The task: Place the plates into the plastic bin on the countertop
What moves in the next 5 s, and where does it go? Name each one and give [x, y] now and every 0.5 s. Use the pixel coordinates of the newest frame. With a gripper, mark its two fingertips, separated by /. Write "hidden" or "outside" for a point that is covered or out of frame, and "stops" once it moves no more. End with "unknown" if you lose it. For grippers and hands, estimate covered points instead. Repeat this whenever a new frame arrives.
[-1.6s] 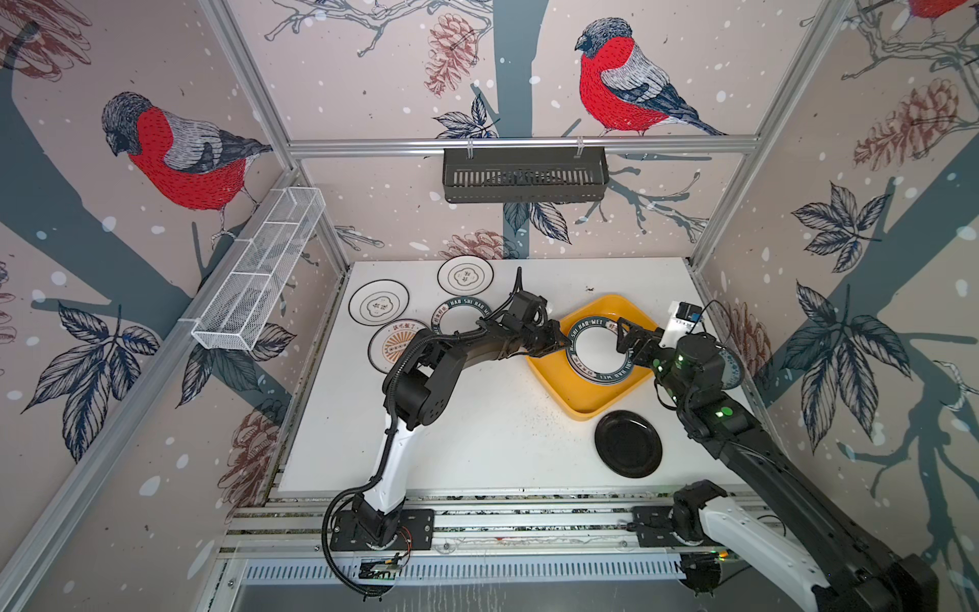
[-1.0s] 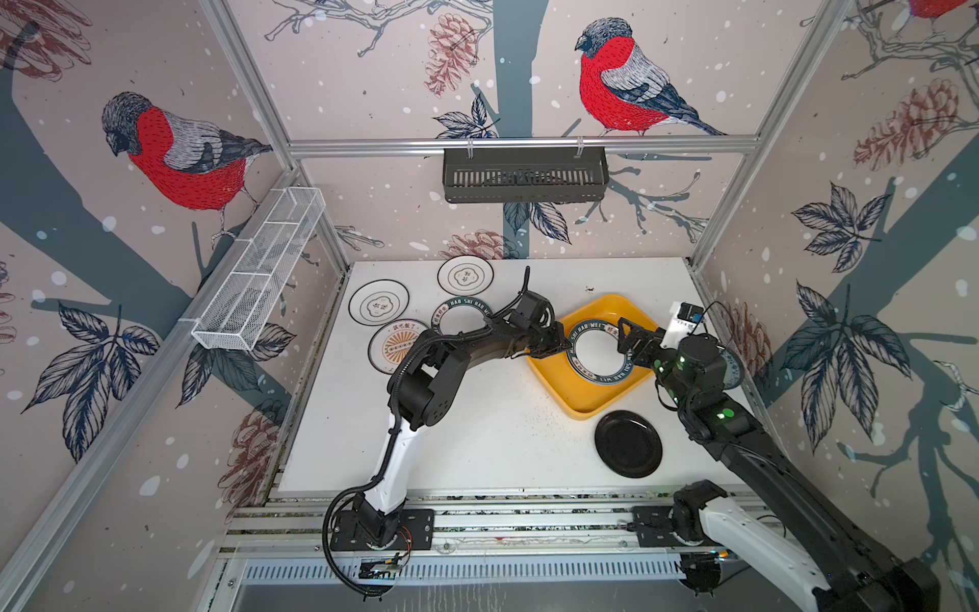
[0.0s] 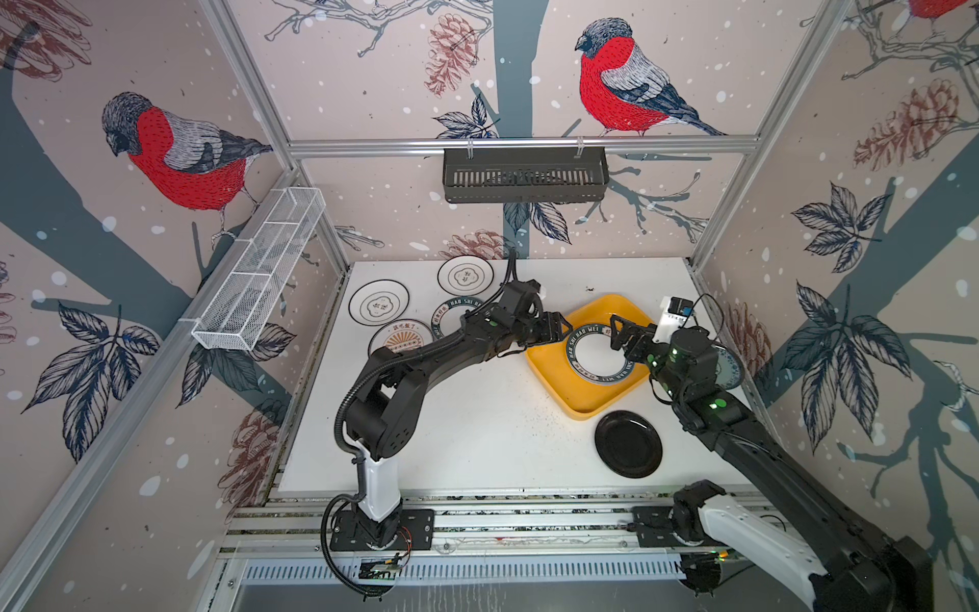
orange sunburst plate: [401, 346] [401, 346] [401, 346] [401, 346] [401, 346] [401, 347] [402, 347] [407, 342] [427, 317] [463, 304] [524, 313]
robot's left gripper: [550, 333]/[571, 328] [468, 342]/[487, 328] [402, 369]/[416, 348] [399, 387]/[408, 367] [402, 380]/[406, 367] [404, 383]/[404, 380] [404, 385]/[404, 384] [407, 386]/[407, 385] [403, 319]/[403, 318] [438, 328]/[438, 327] [496, 325]/[497, 324]
robot's right gripper: [613, 317]/[648, 325] [588, 314]/[624, 317] [580, 309]/[616, 311] [581, 310]/[616, 312] [581, 311]/[616, 313] [583, 313]/[617, 317] [588, 311]/[623, 315] [588, 313]/[623, 317] [587, 313]/[622, 317] [589, 313]/[625, 317] [600, 318]/[637, 324]

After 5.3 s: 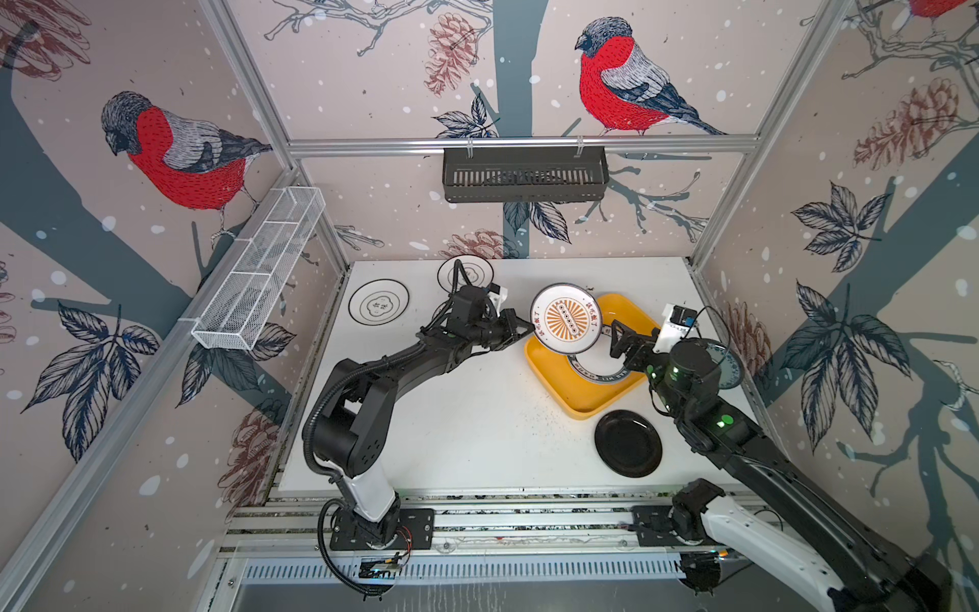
orange sunburst plate: [566, 318] [584, 331] [603, 344] [604, 348] [602, 350] [601, 350] [601, 350] [601, 350] [601, 350] [601, 350] hidden
robot's left gripper: [533, 328]/[534, 328] [567, 337]/[568, 337] [574, 344]/[575, 343] [575, 349]/[576, 349] [570, 348]/[580, 342] [562, 340]/[583, 333] [504, 327]/[528, 317] [441, 341]/[460, 322] [437, 347]/[449, 330] [441, 346]/[450, 331] [445, 342]/[448, 334]
robot's right gripper: [615, 322]/[653, 330] [640, 329]/[681, 341] [642, 331]/[683, 344] [643, 332]/[683, 345] [646, 333]/[687, 347] [640, 331]/[680, 344] [627, 326]/[666, 337] [595, 321]/[631, 326] [570, 327]/[604, 325] [521, 344]/[549, 329] [508, 348]/[535, 329]

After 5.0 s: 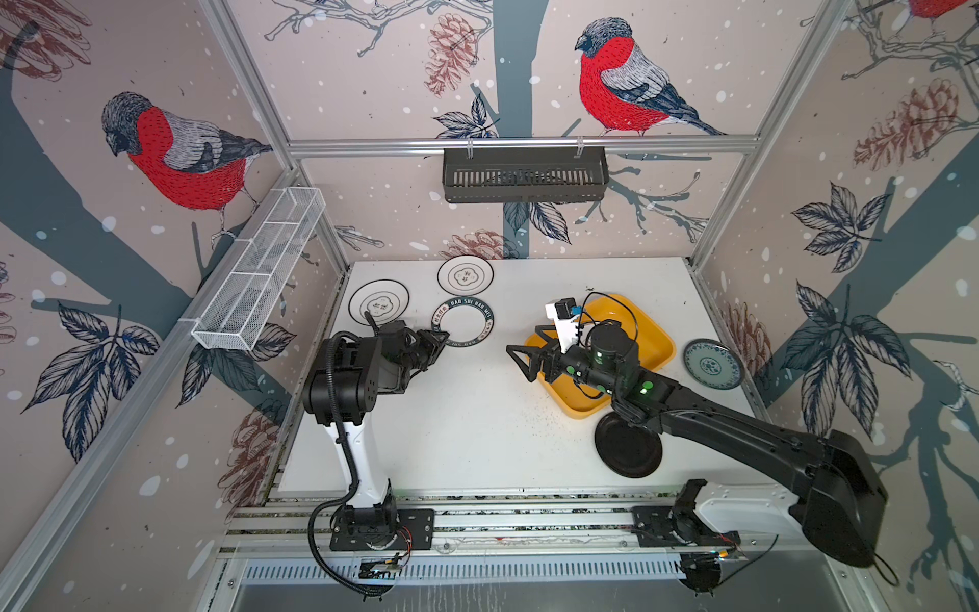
green-rimmed plate: [462, 321] [462, 321] [464, 318] [478, 310] [516, 312] [557, 322] [588, 335] [601, 346] stops
robot's left gripper: [445, 342]/[448, 334] [445, 341]/[446, 338] [444, 341]/[444, 339] [457, 330]/[457, 328] [491, 323]/[492, 322] [529, 328]/[530, 327] [565, 337]/[566, 336] [572, 345]/[573, 345] [576, 348]/[578, 347] [573, 350]/[583, 344] [567, 344]/[594, 333]
robot's right gripper: [508, 348]/[535, 329] [512, 345]/[541, 328] [520, 341]/[551, 326] [533, 330]/[565, 317] [567, 314]/[601, 307] [611, 315]/[650, 313] [633, 321]/[674, 323] [634, 324]/[675, 326] [636, 326]/[676, 329] [637, 328]/[678, 332] [644, 326]/[686, 336]

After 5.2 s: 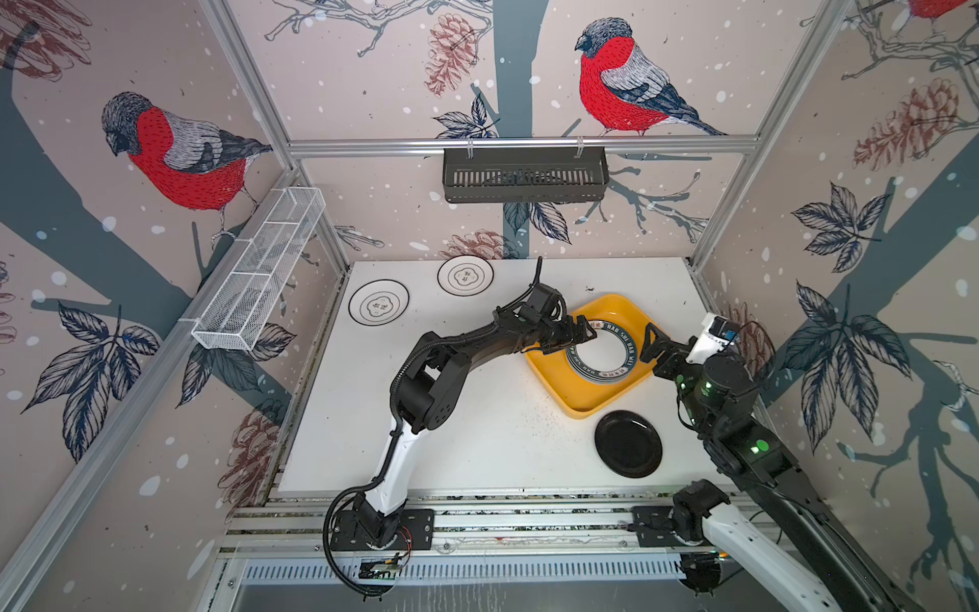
robot's left gripper: [569, 344]/[596, 335] [561, 331]/[591, 329] [564, 339]/[590, 342] [565, 340]/[591, 344] [558, 349]/[584, 355] [555, 391]/[582, 399] [566, 431]/[592, 433] [584, 444]/[608, 441] [601, 438]/[618, 432] [606, 441]/[623, 434] [611, 446]/[624, 441]
robot's right gripper: [649, 325]/[690, 338] [684, 327]/[718, 355] [685, 348]/[716, 377] [645, 386]/[675, 411] [637, 376]/[668, 399] [634, 355]/[663, 375] [621, 353]/[652, 367] [630, 360]/[662, 371] [635, 369]/[668, 376] [638, 374]/[670, 379] [643, 380]/[673, 382]

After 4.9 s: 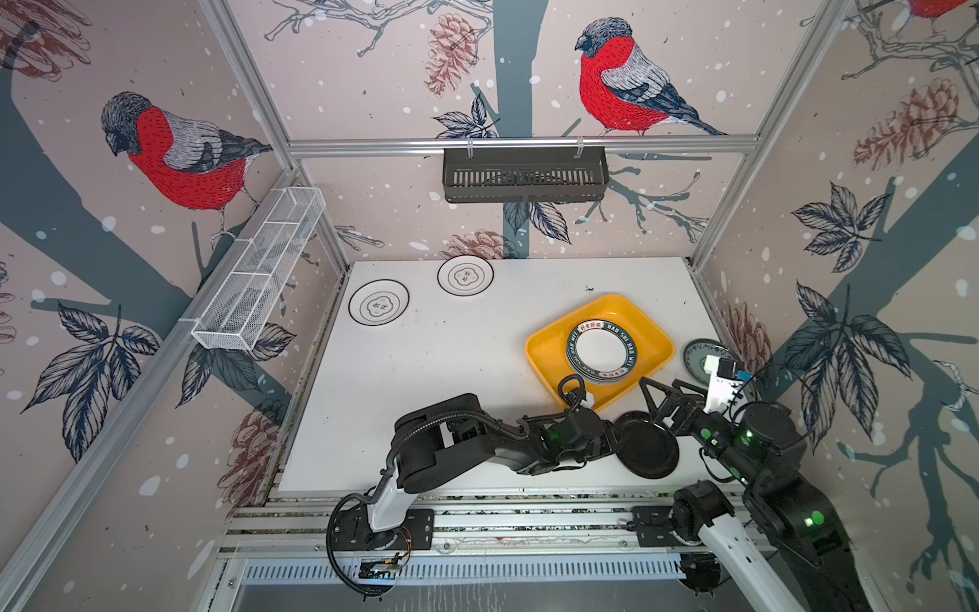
yellow plastic bin: [600, 355] [603, 353] [610, 361] [613, 369] [613, 362] [614, 349] [615, 340] stops
green-rimmed plate: [603, 350] [604, 349] [616, 369] [620, 379] [619, 371] [617, 357] [615, 347] stops
robot's left gripper: [609, 446]/[623, 440] [619, 450]/[632, 445] [608, 457]/[626, 449] [598, 442]/[621, 435] [604, 423]/[625, 415] [605, 393]/[625, 385] [603, 379]/[627, 376] [535, 354]/[563, 348] [444, 343]/[469, 325] [406, 350]/[422, 324] [388, 358]/[393, 330]
robot's right gripper: [641, 379]/[672, 382] [648, 385]/[678, 385] [649, 388]/[679, 387] [648, 387]/[678, 387] [648, 383]/[679, 385] [645, 375]/[679, 380] [647, 367]/[682, 376] [635, 345]/[669, 356] [592, 314]/[624, 320] [557, 308]/[588, 307] [538, 315]/[569, 307]

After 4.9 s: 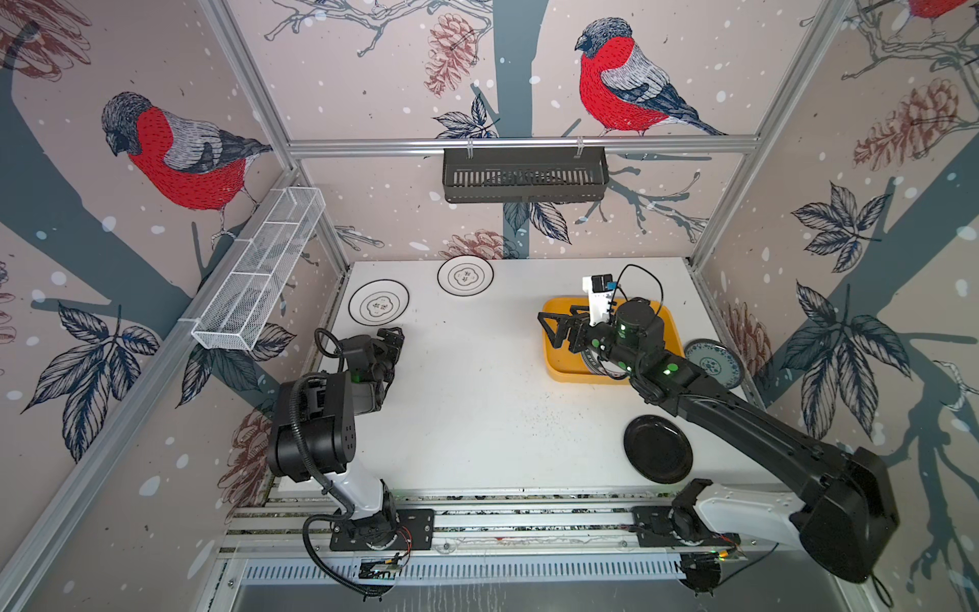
white plate with thin dark rim: [378, 301] [378, 301] [378, 301] [378, 302] [386, 305] [418, 301] [455, 295] [519, 289] [577, 306] [609, 327] [615, 334]
robot's left gripper: [392, 358]/[399, 330] [379, 344]/[379, 320] [379, 328]/[378, 313] [379, 326]/[378, 324] [383, 331]/[383, 329] [405, 323]/[405, 321] [438, 316]/[439, 315] [499, 301]/[500, 300] [552, 312]/[553, 311] [580, 333]/[581, 332] [592, 339]/[593, 338]
robot's right gripper: [540, 315]/[570, 308] [535, 310]/[565, 303] [543, 299]/[575, 295] [552, 294]/[584, 293] [563, 299]/[596, 298] [604, 307]/[641, 313] [638, 315]/[677, 327] [653, 318]/[694, 331] [661, 318]/[703, 331] [674, 320]/[718, 334] [672, 321]/[716, 335]

